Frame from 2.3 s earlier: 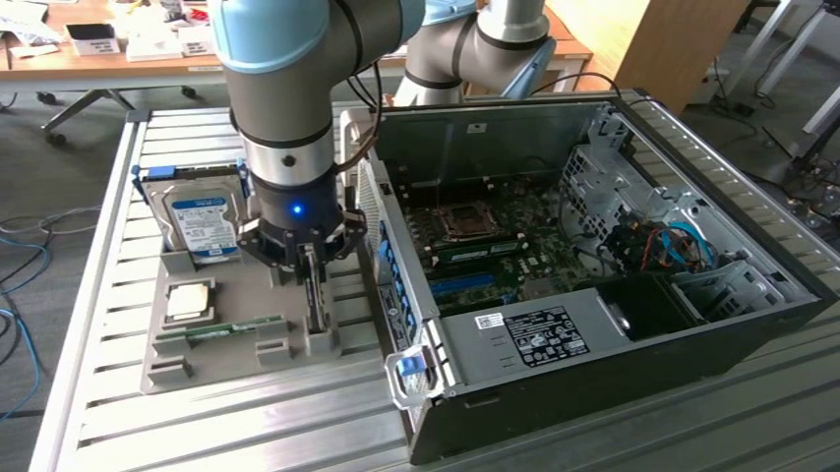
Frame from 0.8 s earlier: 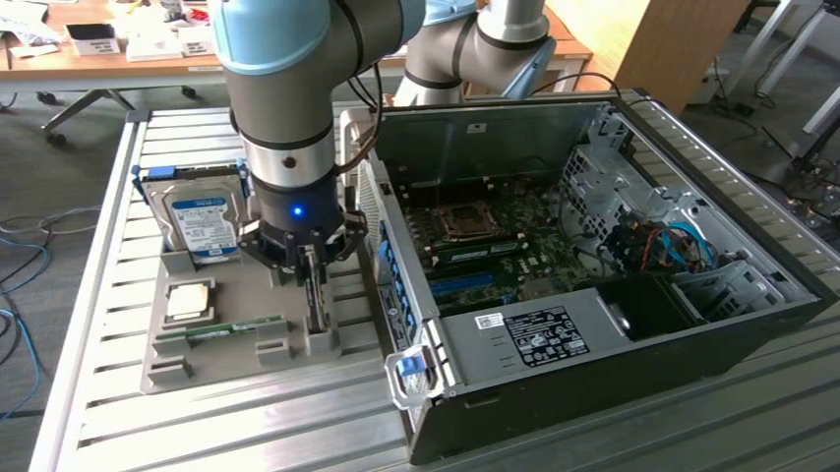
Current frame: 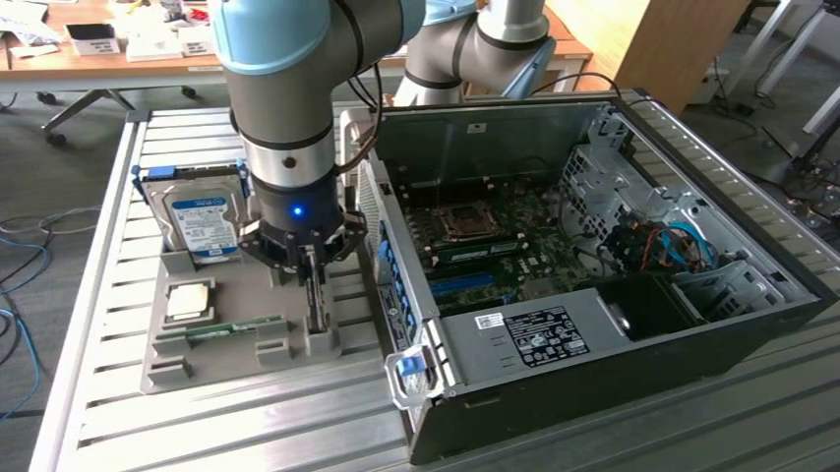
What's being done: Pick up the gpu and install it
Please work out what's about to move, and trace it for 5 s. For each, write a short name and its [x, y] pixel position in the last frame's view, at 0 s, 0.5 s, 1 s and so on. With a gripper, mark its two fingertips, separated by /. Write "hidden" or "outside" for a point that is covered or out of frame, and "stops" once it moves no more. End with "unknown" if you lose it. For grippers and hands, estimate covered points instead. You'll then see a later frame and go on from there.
graphics card: [314, 290] [314, 290] [314, 290] [314, 290] [314, 290] [315, 290] [315, 288] [314, 282] [312, 273] [311, 266] [310, 264]
gripper: [322, 280]/[301, 282] [319, 280]/[304, 282] [319, 280]/[304, 282] [319, 280]/[304, 282] [319, 280]/[304, 282] [319, 280]/[304, 282] [318, 279]/[304, 281] [318, 273]/[303, 275] [317, 265]/[302, 267] [316, 257]/[301, 259] [316, 254]/[301, 256]

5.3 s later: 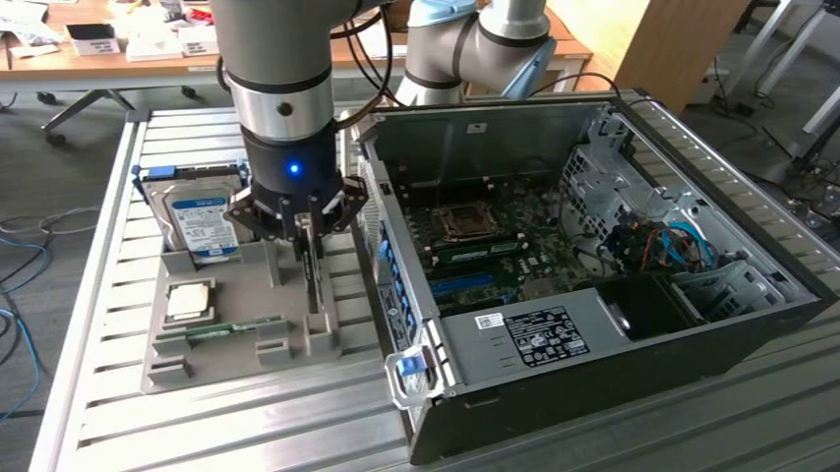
graphics card: [310, 262] [310, 261] [309, 256] [308, 251] [307, 246] [307, 241] [307, 236] [306, 231] [306, 226] [305, 220] [304, 216]
gripper: [316, 254]/[301, 256] [316, 254]/[300, 256] [315, 249]/[300, 251] [315, 245]/[299, 247] [315, 240]/[299, 242] [314, 236]/[298, 238] [314, 233]/[298, 235] [313, 228]/[297, 230] [313, 221]/[296, 223] [312, 216]/[295, 218] [312, 212]/[295, 214]

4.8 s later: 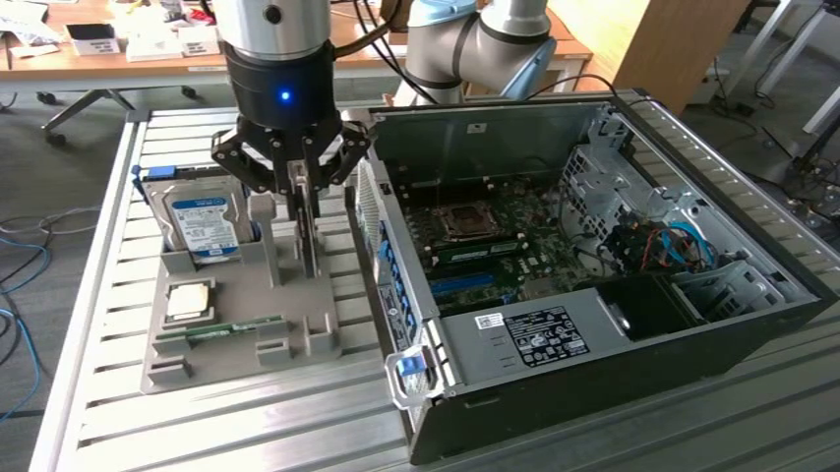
graphics card: [304, 216] [304, 216] [304, 215] [304, 210] [303, 205] [303, 198] [302, 193] [302, 189] [302, 187] stops
gripper: [312, 213]/[295, 215] [312, 212]/[295, 214] [312, 212]/[295, 214] [312, 210]/[294, 212] [311, 204]/[294, 206] [310, 197]/[293, 198] [310, 189]/[292, 191] [310, 187]/[291, 189] [310, 187]/[291, 189] [309, 184]/[291, 186] [309, 180]/[290, 182]

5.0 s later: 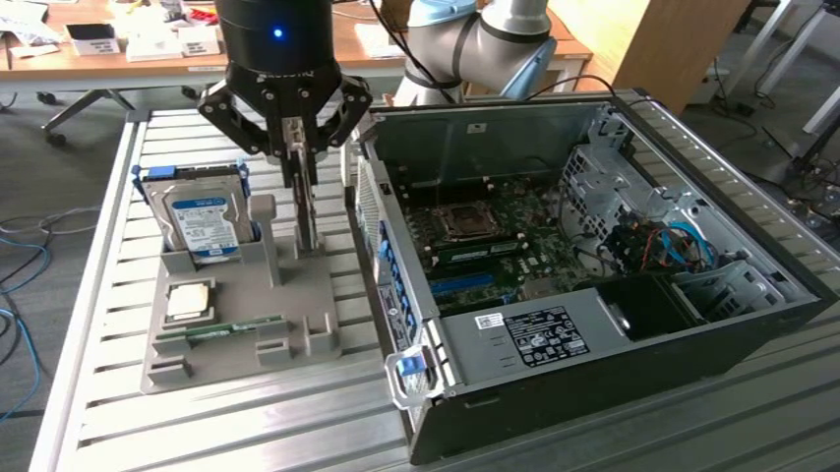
graphics card: [301, 181] [301, 179] [301, 176] [301, 174] [301, 171] [300, 167] [299, 163] [299, 163] [299, 159] [298, 153] [298, 152]
gripper: [309, 180]/[290, 182] [308, 176]/[290, 177] [308, 174]/[290, 176] [308, 174]/[290, 175] [308, 171]/[289, 172] [308, 167]/[289, 169] [307, 163]/[288, 165] [307, 163]/[288, 164] [307, 161]/[288, 162] [306, 154]/[287, 156] [306, 151]/[286, 153]

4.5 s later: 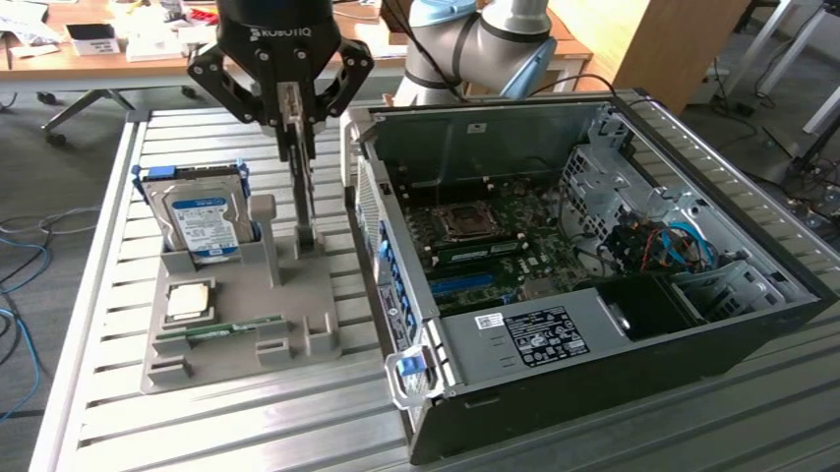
graphics card: [298, 153] [298, 152] [298, 150] [298, 148] [298, 147] [299, 147] [301, 147] [308, 147] [315, 147] [322, 146] [327, 146]
gripper: [306, 154]/[287, 156] [306, 151]/[286, 153] [306, 151]/[287, 153] [307, 150]/[287, 151] [307, 149]/[288, 150] [307, 149]/[288, 150] [309, 148]/[290, 150] [315, 148]/[295, 149] [322, 147]/[303, 149] [328, 147]/[309, 148] [334, 146]/[315, 148]

